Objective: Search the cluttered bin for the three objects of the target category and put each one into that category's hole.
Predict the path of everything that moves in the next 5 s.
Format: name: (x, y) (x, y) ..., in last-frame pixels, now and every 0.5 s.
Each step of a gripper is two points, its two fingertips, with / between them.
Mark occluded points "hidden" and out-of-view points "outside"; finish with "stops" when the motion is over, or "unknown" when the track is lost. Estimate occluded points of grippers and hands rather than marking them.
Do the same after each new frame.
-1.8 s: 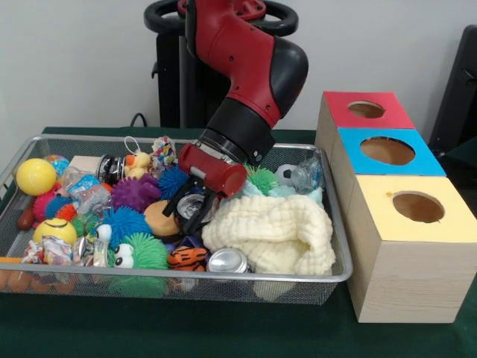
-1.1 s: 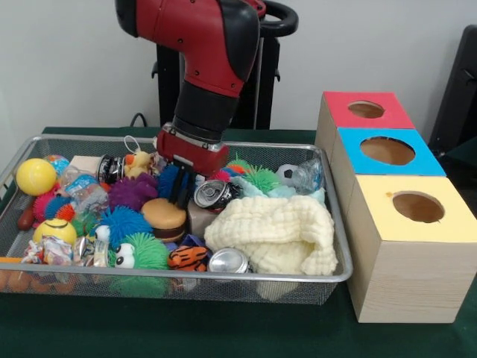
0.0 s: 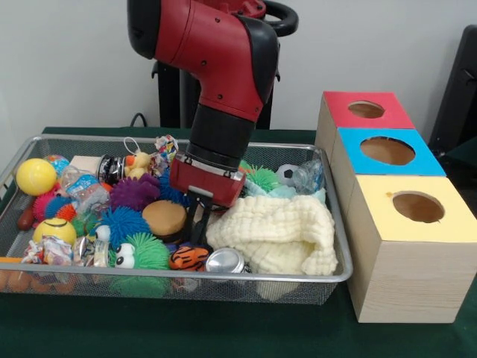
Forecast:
orange striped plush tiger: (189, 266) (189, 267) (185, 270) (186, 272) (188, 273) (188, 273) (188, 274) (193, 272) (197, 271) (193, 271) (191, 271)
gripper: (186, 240)/(186, 240) (184, 253)/(184, 253) (177, 261)/(177, 261) (180, 265)/(180, 265) (183, 267)/(183, 267) (183, 268)/(183, 268) (184, 270)/(182, 270) (204, 276)/(175, 269) (205, 275)/(176, 268) (191, 272)/(191, 272) (191, 272)/(191, 272)

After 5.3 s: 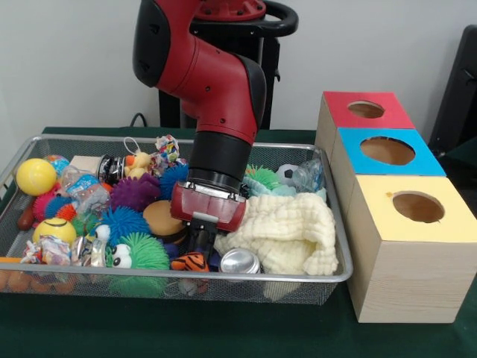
orange striped plush tiger: (191, 271) (192, 267) (183, 256) (174, 248) (183, 249) (191, 248) (196, 234) (206, 227) (213, 212) (196, 163) (195, 130)
gripper: (191, 272)/(191, 272) (192, 270)/(192, 270) (183, 257)/(183, 257) (172, 245)/(172, 245) (183, 248)/(183, 248) (191, 250)/(191, 250) (196, 234)/(196, 234) (203, 225)/(203, 225) (217, 218)/(217, 218) (194, 161)/(194, 161) (191, 127)/(191, 127)

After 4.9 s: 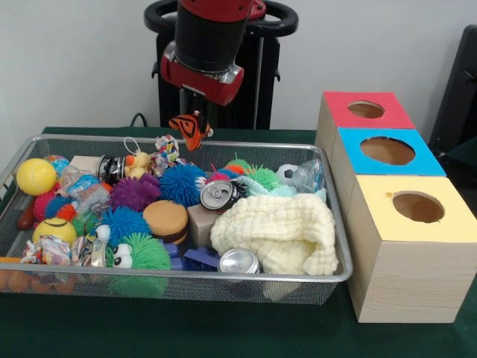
orange striped plush tiger: (191, 129) (212, 136) (235, 147) (246, 138) (248, 105) (257, 99) (286, 107) (317, 106) (324, 95) (317, 88) (327, 92)
gripper: (190, 128)/(190, 128) (206, 131)/(206, 131) (236, 145)/(236, 145) (247, 139)/(247, 139) (246, 101)/(246, 101) (249, 90)/(249, 90) (284, 106)/(284, 106) (318, 107)/(318, 107) (324, 89)/(324, 89) (316, 85)/(316, 85) (324, 88)/(324, 88)

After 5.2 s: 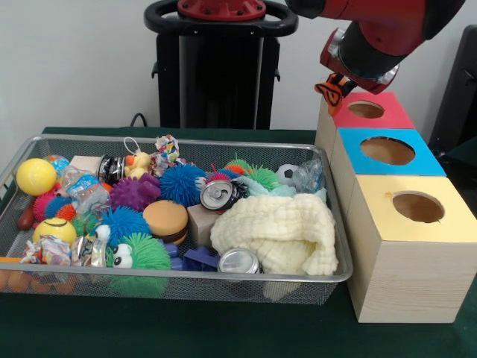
orange striped plush tiger: (332, 93) (341, 96) (353, 97) (370, 95) (392, 92) (385, 94) (376, 90) (360, 89) (347, 91) stops
gripper: (330, 90)/(330, 90) (339, 94)/(339, 94) (351, 95)/(351, 95) (368, 92)/(368, 92) (393, 87)/(393, 87) (383, 96)/(383, 96) (376, 86)/(376, 86) (361, 83)/(361, 83) (342, 91)/(342, 91) stops

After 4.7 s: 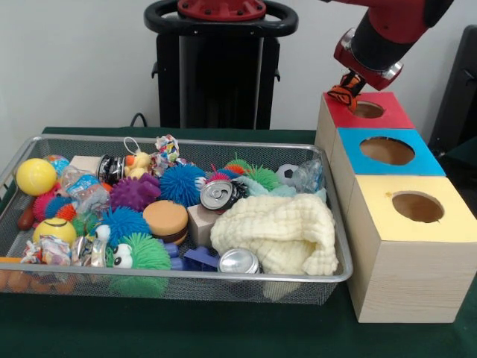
orange striped plush tiger: (345, 92) (345, 92) (345, 94) (347, 98) (353, 102) (355, 109) hidden hidden hidden hidden hidden
gripper: (341, 91)/(341, 91) (341, 92)/(341, 92) (342, 94)/(342, 94) (344, 99)/(344, 99) (350, 107)/(350, 107) (355, 118)/(355, 118) (348, 129)/(348, 129) (346, 134)/(346, 134) (344, 138)/(338, 135) stops

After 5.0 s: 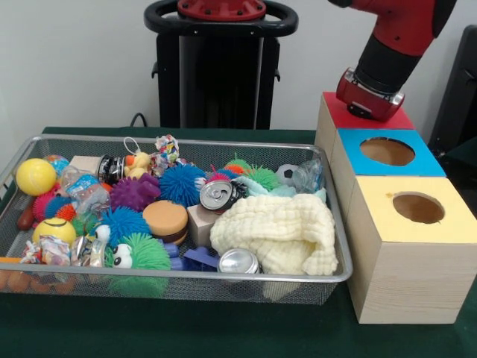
gripper: (345, 140)/(339, 137) (346, 138)/(339, 134) (347, 134)/(340, 130) (343, 131)/(342, 130) (343, 130)/(343, 130) (344, 129)/(344, 129) (345, 129)/(344, 129) (350, 130)/(344, 127) (353, 125)/(346, 122) (354, 116)/(354, 116) (354, 115)/(354, 115)

